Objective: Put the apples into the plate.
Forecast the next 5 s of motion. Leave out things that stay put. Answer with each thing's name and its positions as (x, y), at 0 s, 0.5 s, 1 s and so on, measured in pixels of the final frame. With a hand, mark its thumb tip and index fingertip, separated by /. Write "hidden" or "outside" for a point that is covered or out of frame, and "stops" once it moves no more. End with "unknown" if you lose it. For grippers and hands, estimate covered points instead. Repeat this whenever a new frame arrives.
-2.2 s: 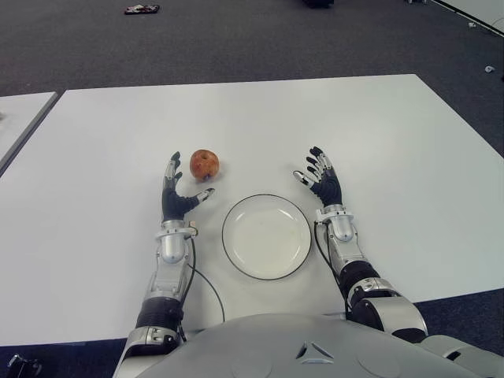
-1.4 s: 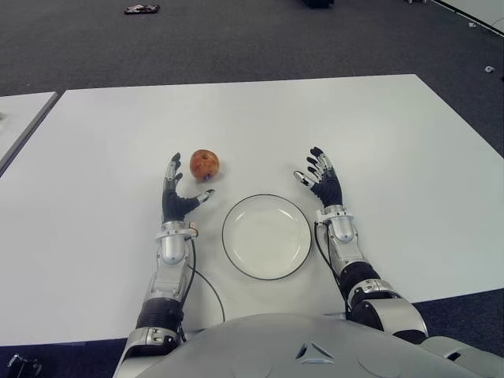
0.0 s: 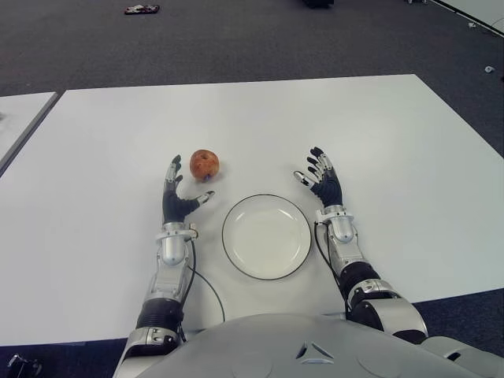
left robot hand: (213, 192)/(179, 156) (213, 192)/(179, 156) (213, 192)/(179, 156) (203, 175)/(166, 132) (186, 148)/(144, 93) (170, 120)/(122, 54) (174, 106)/(143, 39) (184, 95)/(173, 30) (213, 132)/(220, 82) (213, 147)/(223, 101) (214, 162)/(226, 120)

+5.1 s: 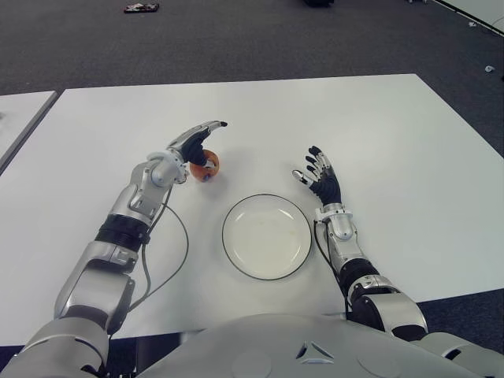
red apple: (204, 165) (204, 165) (204, 165) (204, 164) (206, 162) (207, 161) (208, 162) (211, 165) (214, 167) stops
left robot hand: (214, 165)/(227, 124) (209, 179)/(221, 136) (204, 180)/(213, 139) (198, 181)/(209, 143) (201, 179)/(213, 142) (203, 178)/(215, 142) (206, 178)/(217, 144) (211, 181)/(222, 149) (217, 183)/(227, 154) (221, 177)/(226, 155) (226, 168)/(225, 155)

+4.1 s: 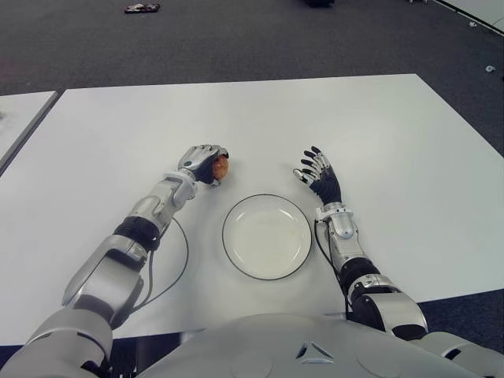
red apple: (214, 168) (214, 169) (215, 170) (215, 172) (215, 172) (214, 173) (208, 165) (201, 155) (191, 139) (183, 122) (185, 116)
left robot hand: (218, 183)/(228, 155) (222, 175)/(226, 155) (227, 167)/(224, 155) (231, 158)/(223, 155) (230, 159)/(223, 156) (229, 159)/(223, 157) (219, 149)/(216, 148) (207, 135)/(208, 137) (192, 115)/(197, 122) (176, 94)/(189, 104) (174, 86)/(193, 97)

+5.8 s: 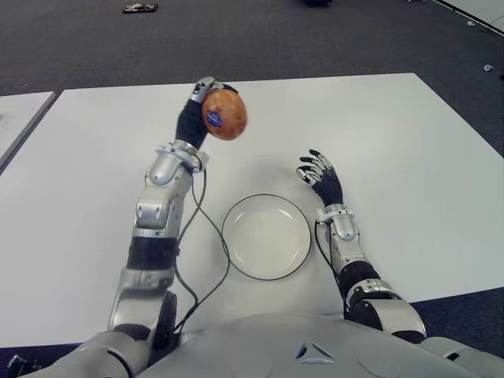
red apple: (224, 114) (255, 137) (270, 159) (271, 178) (267, 185) (262, 192) (263, 204) (269, 220) (269, 229) (266, 230) (264, 225)
left robot hand: (211, 79)/(237, 91) (251, 98)/(275, 115) (277, 124)/(293, 139) (287, 156)/(292, 161) (285, 171)/(286, 169) (282, 185)/(280, 177) (283, 202)/(281, 191) (290, 220)/(288, 207) (292, 231)/(288, 217) (289, 237)/(286, 221) (288, 235)/(285, 212)

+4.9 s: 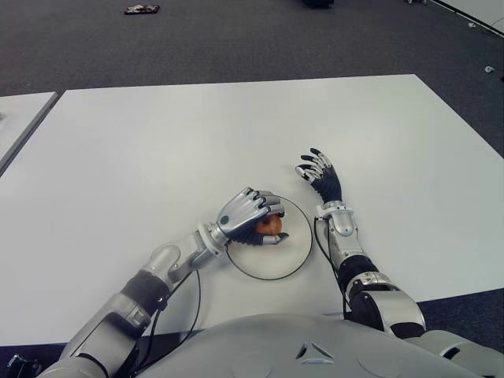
red apple: (265, 225) (264, 222) (263, 218) stops
left robot hand: (288, 235)/(283, 214) (285, 235)/(289, 204) (281, 235)/(295, 193) (279, 234)/(299, 184) (277, 223)/(290, 169) (259, 171)/(241, 101) (210, 120)/(161, 50) (198, 124)/(149, 71) (187, 127)/(137, 93) (191, 140)/(146, 113) (207, 160)/(168, 132)

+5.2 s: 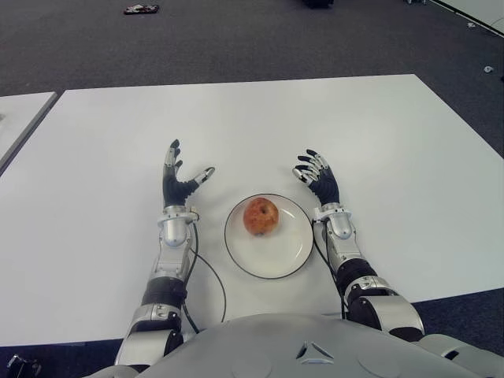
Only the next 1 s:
left robot hand: (213, 169)/(176, 140) (214, 178)/(178, 152) (213, 176)/(177, 150)

